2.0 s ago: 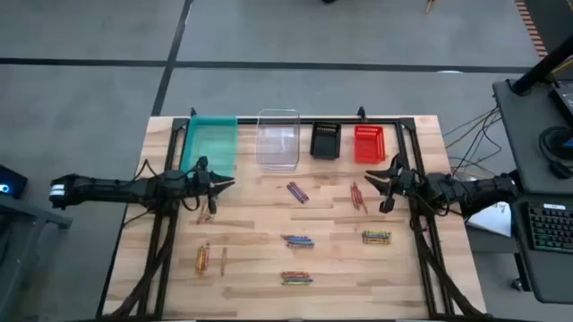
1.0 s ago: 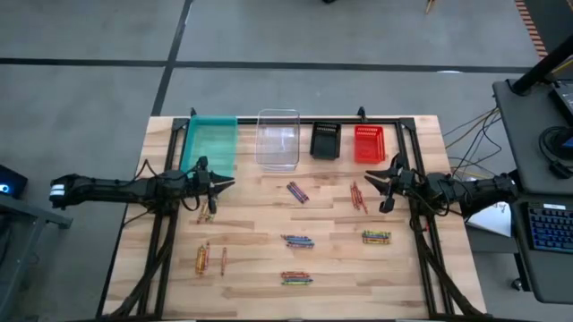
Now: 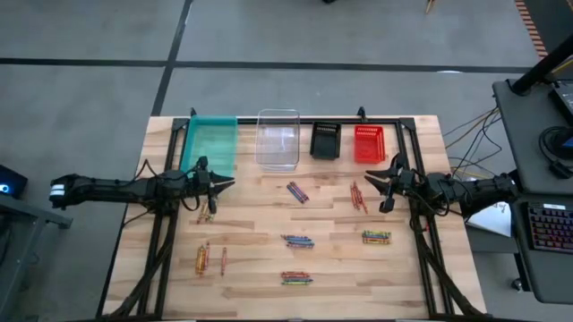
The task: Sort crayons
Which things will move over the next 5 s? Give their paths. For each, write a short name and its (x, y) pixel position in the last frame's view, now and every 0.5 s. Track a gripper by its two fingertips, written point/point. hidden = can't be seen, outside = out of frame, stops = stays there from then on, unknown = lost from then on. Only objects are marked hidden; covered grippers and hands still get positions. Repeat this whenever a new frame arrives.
robot's left gripper: (234, 180)/(235, 182) (233, 174)/(234, 175) (234, 167)/(234, 169) (253, 187)/(253, 188) (240, 220)/(242, 221) (228, 251)/(229, 252) (220, 252)/(228, 255) (219, 249)/(227, 253) (222, 248)/(226, 250) (227, 250)/(227, 250) (244, 228)/(244, 228)
robot's right gripper: (361, 179)/(362, 176) (361, 179)/(362, 176) (363, 172)/(364, 170) (369, 167)/(369, 166) (364, 174)/(363, 172) stops

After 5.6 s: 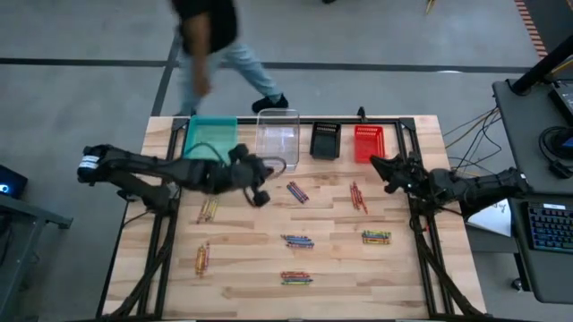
robot's left gripper: (273, 167)/(273, 167) (279, 123)/(279, 123) (288, 118)/(288, 118) (286, 127)/(286, 127) (285, 136)/(285, 136) (283, 141)/(283, 141) (282, 145)/(282, 145) (282, 145)/(282, 146) (283, 140)/(283, 143) (292, 140)/(293, 142) (278, 165)/(278, 167)
robot's right gripper: (364, 161)/(365, 160) (361, 153)/(362, 150) (356, 153)/(358, 151) (352, 157)/(354, 154) (352, 157)/(354, 155) (351, 158)/(353, 155) (351, 158)/(353, 156) (351, 158)/(353, 156) (351, 158)/(353, 156) (344, 164)/(345, 162) (331, 192)/(332, 190)

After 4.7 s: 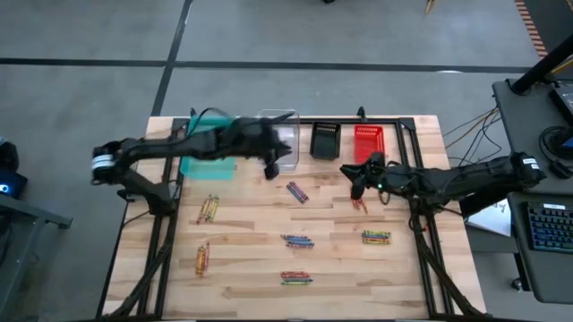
yellow-green crayon: (377, 233) (377, 233) (377, 233) hidden hidden hidden hidden hidden hidden hidden (346, 203)
robot's left gripper: (290, 150)/(290, 153) (270, 166)/(270, 169) (269, 168)/(269, 170) (276, 165)/(276, 168) (276, 165)/(276, 168) (276, 165)/(276, 168) (276, 165)/(276, 168) (277, 161)/(277, 164) stops
robot's right gripper: (339, 170)/(340, 168) (339, 210)/(340, 208) (386, 224)/(387, 221) (375, 233)/(376, 230) (372, 231)/(372, 227) (371, 231)/(372, 224) (371, 231)/(372, 225) (373, 232)/(374, 226) (373, 227)/(373, 227) (368, 223)/(368, 223) (326, 196)/(326, 196)

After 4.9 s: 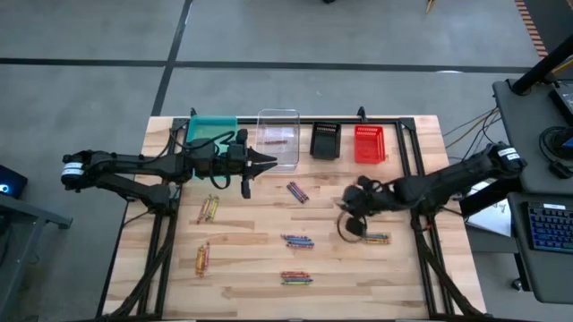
yellow-green crayon: (346, 203) hidden hidden hidden hidden hidden hidden hidden (322, 143) stops
robot's left gripper: (277, 160)/(277, 163) (277, 161)/(277, 164) (271, 150)/(271, 153) (268, 153)/(269, 155) (266, 155)/(267, 157) (266, 156)/(267, 158) (263, 164)/(264, 166) (249, 177)/(250, 179) (243, 206)/(245, 207) (236, 237)/(238, 238) (222, 249)/(224, 251)
robot's right gripper: (338, 206)/(338, 206) (315, 134)/(315, 134) (313, 129)/(313, 129) (322, 129)/(322, 129) (323, 132)/(323, 132) (321, 133)/(325, 132) (316, 133)/(322, 130) (308, 153)/(312, 149) (309, 179)/(310, 175) stops

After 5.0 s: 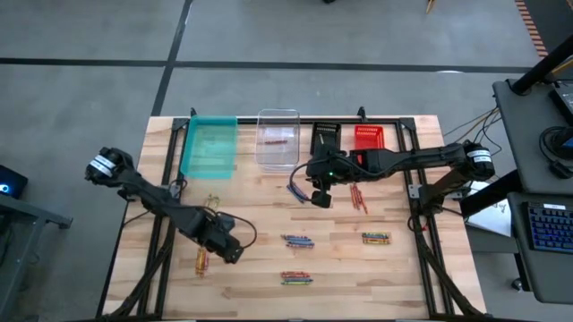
robot's left gripper: (222, 249)/(224, 251) (211, 248)/(214, 250) (205, 241)/(211, 245) (204, 241)/(209, 244) (206, 242)/(212, 246) (205, 244)/(211, 248) (208, 245)/(213, 249) (221, 243)/(226, 248) (226, 238)/(230, 244) (233, 230)/(237, 235) (234, 228)/(238, 234)
robot's right gripper: (306, 180)/(307, 176) (330, 187)/(330, 184) (337, 201)/(337, 198) (339, 210)/(340, 207) (340, 216)/(341, 213) (350, 225)/(351, 222) (344, 227)/(345, 224) (361, 207)/(363, 205) (369, 208)/(373, 204) stops

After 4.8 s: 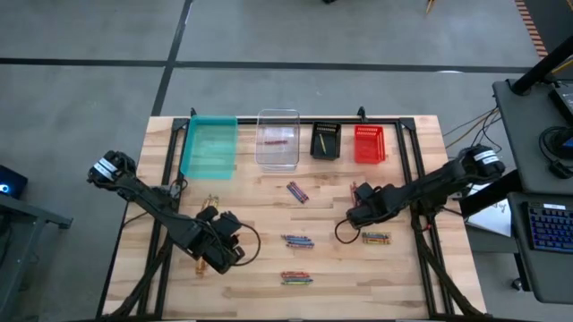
orange-red crayon: (354, 198) (354, 198) (349, 199) (341, 201) (335, 202) (331, 204) stops
red crayon: (356, 198) (356, 198) (352, 199) (348, 201) (345, 202) stops
robot's left gripper: (234, 228)/(238, 234) (234, 229)/(238, 234) (239, 232)/(243, 237) (244, 232)/(248, 238) (248, 227)/(251, 234) (251, 208)/(254, 215) (248, 175)/(251, 182) (259, 149)/(261, 156) (263, 156)/(264, 163) (267, 167)/(267, 172) (277, 190)/(277, 195)
robot's right gripper: (365, 207)/(369, 204) (366, 208)/(369, 206) (368, 207)/(368, 207) (364, 202)/(364, 202) (350, 184)/(350, 184) (353, 152)/(353, 152) (372, 141)/(372, 141) (364, 144)/(364, 144) (362, 146)/(365, 146) (350, 137)/(354, 135) (327, 172)/(328, 168)

